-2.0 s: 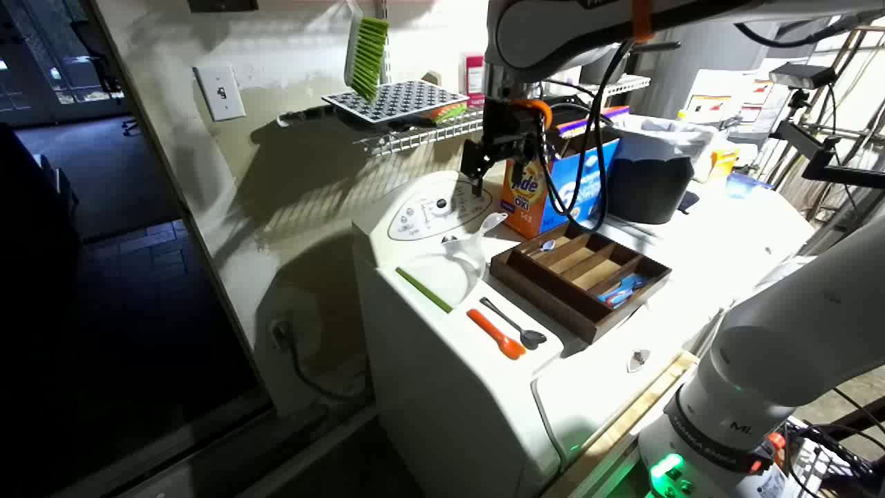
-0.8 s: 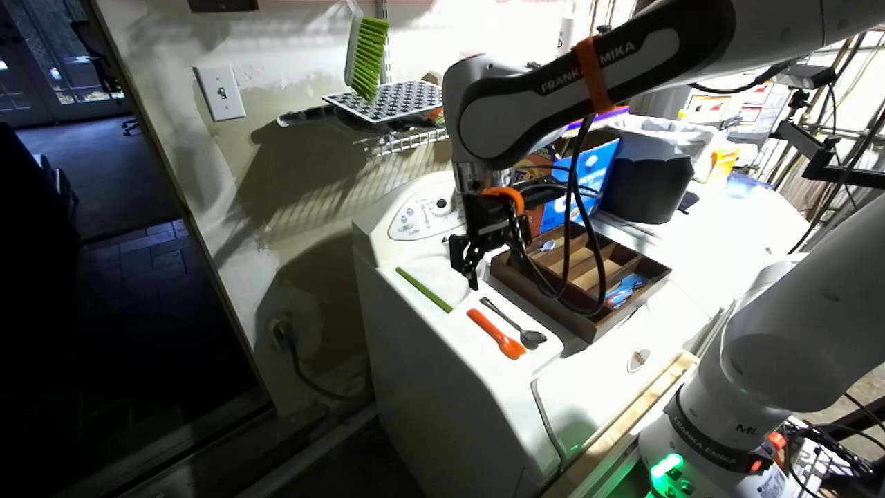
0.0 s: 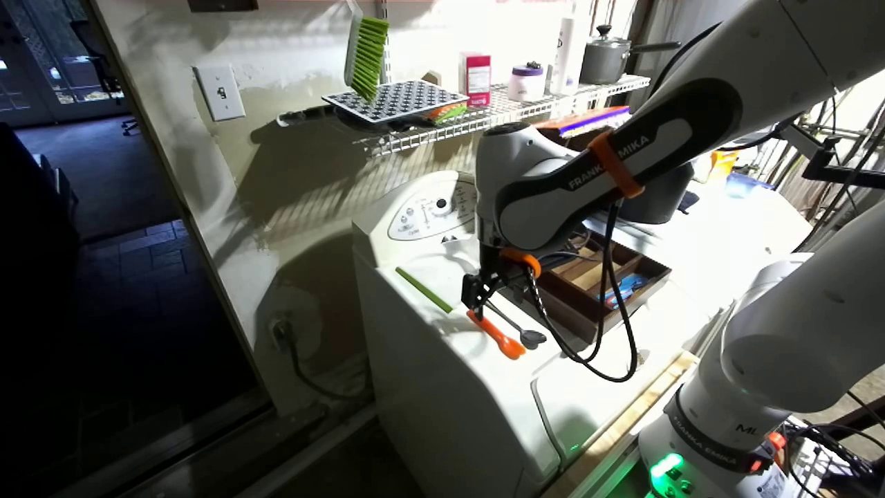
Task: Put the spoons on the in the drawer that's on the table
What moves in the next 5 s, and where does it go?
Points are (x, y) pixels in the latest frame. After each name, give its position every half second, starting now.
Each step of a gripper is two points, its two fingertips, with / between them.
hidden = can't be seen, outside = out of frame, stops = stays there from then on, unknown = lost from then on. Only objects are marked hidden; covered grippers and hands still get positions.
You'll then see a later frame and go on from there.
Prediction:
grey spoon: (514, 324) (514, 324) (514, 324) (514, 324) (514, 324) (514, 324) (514, 324) (514, 324) (514, 324) (512, 320) (516, 295)
gripper: (517, 302)/(480, 318) (520, 303)/(484, 319) (532, 306)/(497, 321) (533, 301)/(500, 318) (536, 306)/(503, 324) (540, 315)/(509, 330) (536, 324)/(514, 334) (529, 324)/(511, 332) (519, 327)/(517, 328) (518, 325)/(516, 326) (518, 305)/(515, 306)

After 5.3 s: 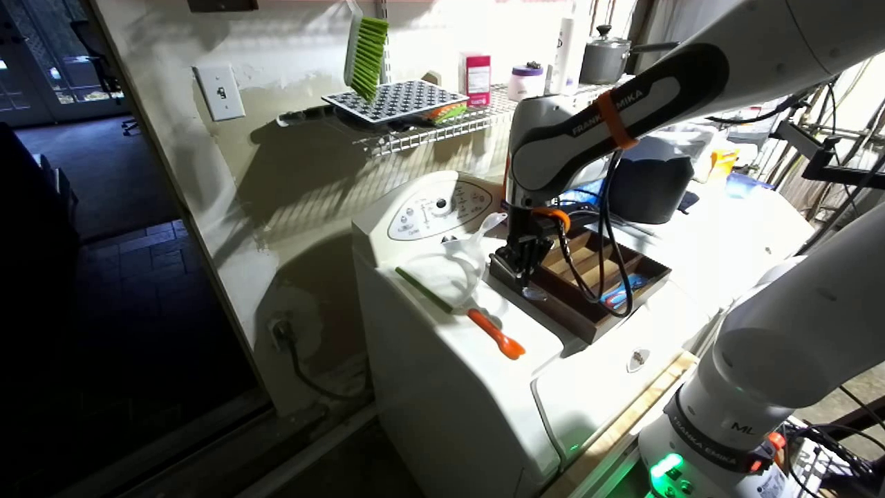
grey spoon: (519, 278) (528, 276) (537, 273) (546, 273) (553, 280) (560, 288) (560, 289) (560, 291) (559, 292) hidden hidden
gripper: (523, 284)/(521, 285) (524, 281)/(522, 282) (536, 278)/(534, 279) (556, 276)/(554, 277) (565, 285)/(563, 286) (568, 292)/(566, 293) (568, 294)/(567, 295) (568, 295)/(566, 296) (566, 297)/(564, 298) (567, 293)/(559, 298) (567, 267)/(546, 278)

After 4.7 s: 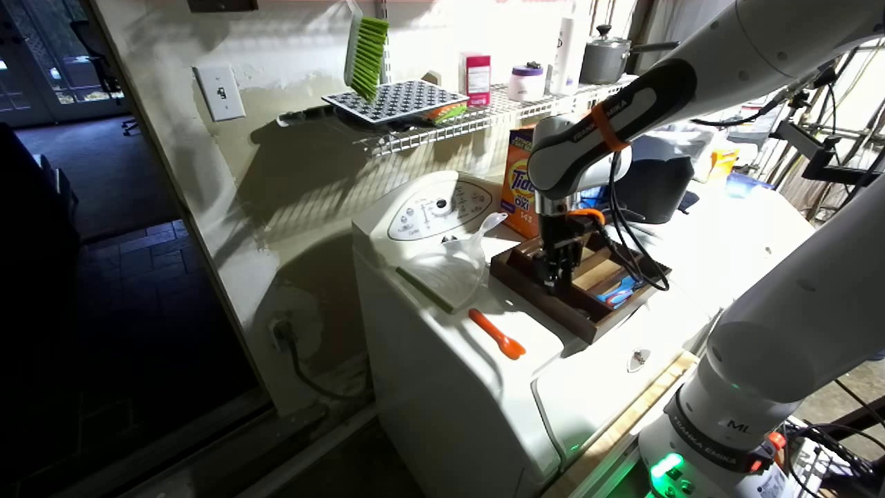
gripper: (567, 287)/(554, 294) (568, 257)/(543, 270) (561, 248)/(534, 263) (553, 268)/(523, 284) (556, 292)/(525, 309) (544, 303)/(513, 320) (545, 305)/(515, 322) (528, 312)/(501, 334) (513, 317)/(487, 337) (502, 326)/(484, 341) (492, 331)/(487, 335)

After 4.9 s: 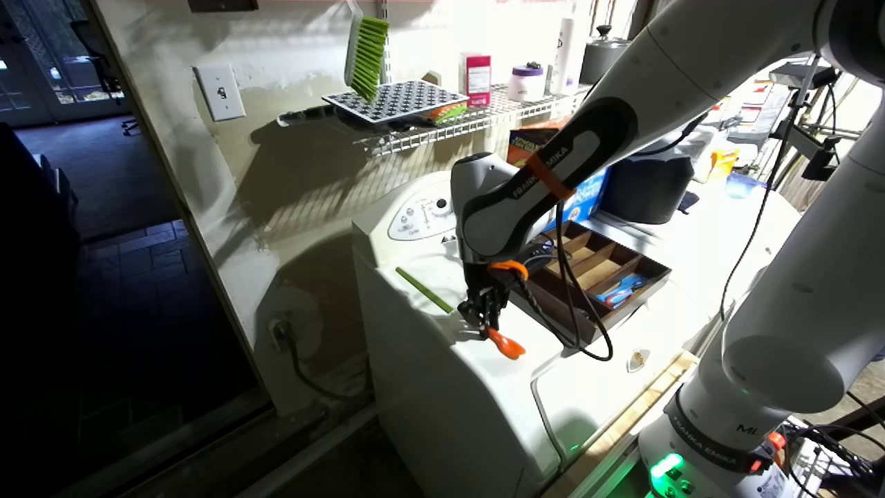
orange spoon: (496, 336) (500, 336) (517, 314) (534, 294) (538, 291) (556, 275) (563, 272) (558, 274) stops
gripper: (494, 329)/(485, 336) (498, 331)/(492, 335) (515, 310)/(510, 314) (531, 291)/(526, 295) (533, 291)/(527, 295) (556, 272)/(550, 276) (567, 267)/(561, 270) (558, 271)/(552, 274) stops

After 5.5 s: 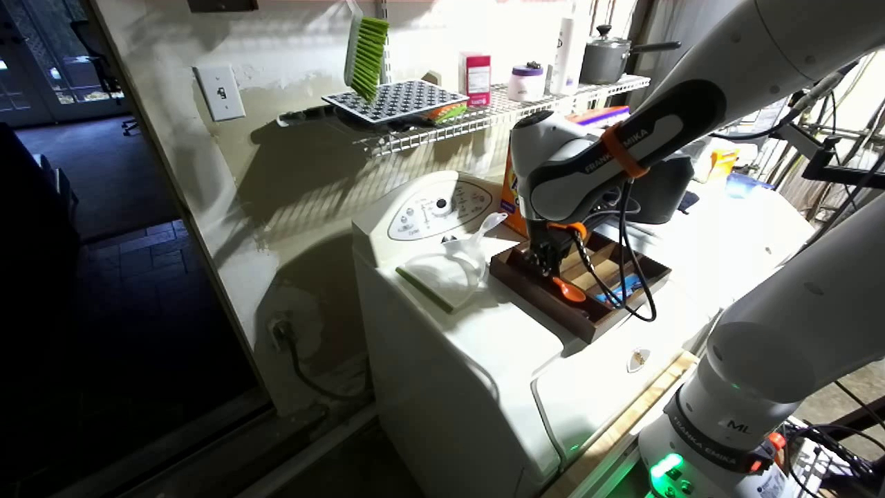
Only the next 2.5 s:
gripper: (554, 276)/(549, 279) (560, 280)/(554, 285) (568, 268)/(547, 284) (569, 248)/(539, 269) (567, 230)/(535, 250) (568, 221)/(535, 241)

